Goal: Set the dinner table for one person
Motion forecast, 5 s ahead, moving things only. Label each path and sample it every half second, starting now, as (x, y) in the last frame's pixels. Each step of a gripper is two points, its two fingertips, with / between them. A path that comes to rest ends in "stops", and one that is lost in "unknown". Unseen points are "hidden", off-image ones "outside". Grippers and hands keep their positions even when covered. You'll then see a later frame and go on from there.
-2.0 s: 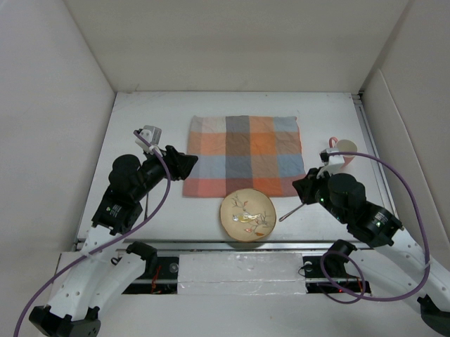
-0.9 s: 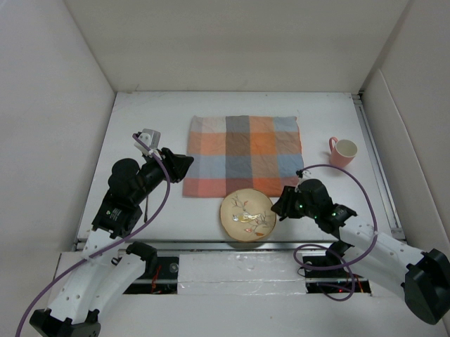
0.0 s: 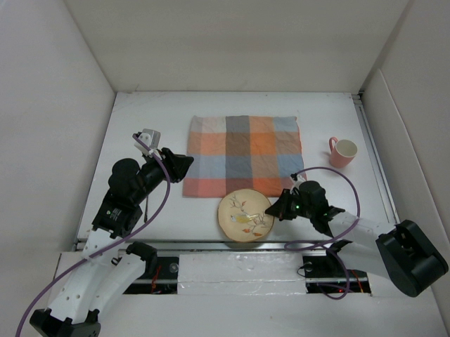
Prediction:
beige plate with bird pattern: (245, 216) (249, 209) (242, 173) (237, 154) stops
dark metal fork: (148, 196) (148, 196) (148, 196) (148, 196) (148, 196) (148, 196) (148, 196) (148, 196) (148, 196) (148, 196) (150, 187)
robot's left gripper: (186, 155)/(192, 157) (185, 155)/(192, 157) (185, 155)/(192, 157) (185, 155)/(191, 157) (185, 155)/(191, 157) (185, 155)/(191, 156) (180, 153)/(187, 153) (167, 156)/(170, 156) (148, 173)/(153, 171) (142, 180)/(152, 178) (146, 177)/(152, 175)
robot's right gripper: (266, 212)/(266, 212) (269, 205)/(269, 205) (261, 168)/(261, 168) (256, 153)/(256, 153) (256, 156)/(256, 156) (258, 157)/(258, 157) (259, 148)/(264, 152) (275, 143)/(275, 143) (289, 140)/(290, 140) (293, 139)/(295, 139) (293, 142)/(296, 142)

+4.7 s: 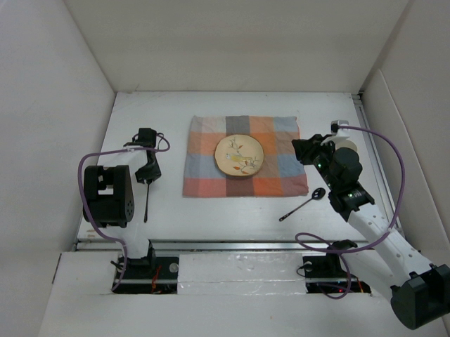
dark metal fork: (148, 196) (153, 180) (158, 168) (165, 169) (164, 170) (163, 171) (174, 167) (196, 160) (204, 160) stops
robot's left gripper: (144, 181)/(152, 179) (148, 174)/(151, 173) (160, 155)/(162, 154) (157, 157)/(162, 156) (162, 172)/(167, 171) (162, 166)/(164, 165) (170, 152)/(172, 151) (204, 148)/(206, 148) (203, 153)/(205, 153) (201, 157)/(209, 157) (205, 137)/(207, 137)
robot's right gripper: (294, 139)/(297, 139) (293, 142)/(296, 142) (293, 142)/(296, 142) (291, 143)/(295, 143) (291, 143)/(294, 143) (290, 143)/(294, 143) (291, 143)/(294, 143) (293, 143)/(296, 142) (293, 143)/(296, 143) (292, 143)/(296, 143) (291, 149)/(291, 149)

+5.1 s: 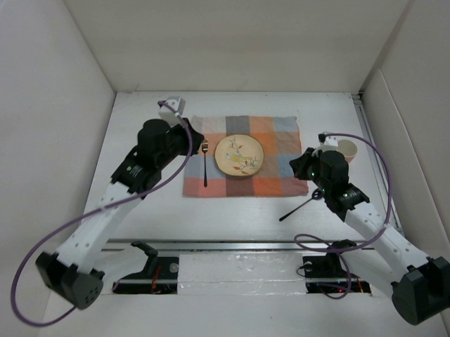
dark metal spoon: (303, 204) (303, 204) (303, 204) (302, 203) (293, 206) (289, 209) (286, 209) (280, 182) (277, 163) (276, 158) (273, 159)
robot's left gripper: (202, 136)/(204, 136) (204, 177)/(209, 182) (195, 180)/(200, 185) (195, 181)/(200, 186) (191, 181)/(196, 186) (192, 181)/(197, 186) (192, 180)/(197, 185) (193, 179)/(198, 184) (195, 176)/(201, 180) stops
robot's right gripper: (290, 161)/(290, 161) (298, 197)/(302, 199) (301, 201)/(307, 205) (302, 203)/(304, 204) (293, 204)/(293, 204) (288, 208)/(291, 211) (287, 208)/(287, 208) (293, 180)/(293, 180) (273, 163)/(273, 163) (276, 156)/(276, 156) (273, 158)/(273, 158)

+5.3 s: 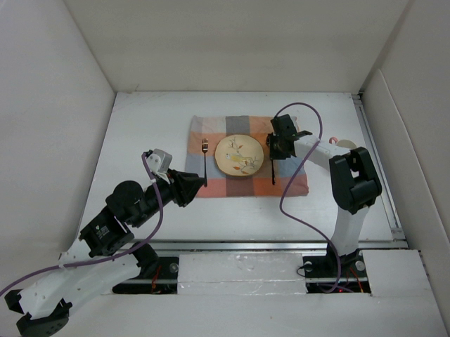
pink mug: (342, 153) (342, 153) hidden (342, 153) (342, 153) (342, 154) (316, 130) (295, 135) (292, 134) (288, 131) (288, 128)
robot's right gripper: (273, 158)/(273, 158) (271, 157)/(275, 157) (323, 128)/(323, 128) (332, 147)/(340, 152) (332, 146)/(339, 149) (337, 147)/(337, 147) (310, 116)/(310, 116) (291, 128)/(291, 128) (288, 125)/(288, 125) (284, 125)/(284, 125) (282, 119)/(282, 119)

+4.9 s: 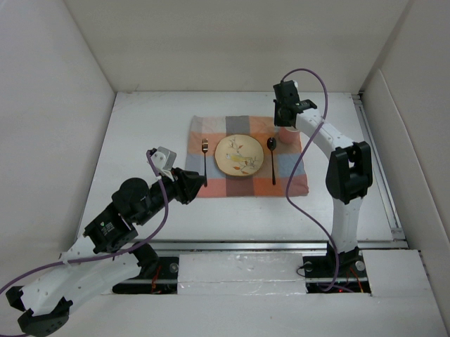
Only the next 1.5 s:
robot's left gripper: (199, 173)/(206, 176) (200, 173)/(206, 176) (199, 172)/(206, 175) (181, 167)/(194, 171)
robot's right gripper: (283, 122)/(283, 122) (279, 117)/(279, 117) (275, 113)/(287, 114) (288, 99)/(314, 101)

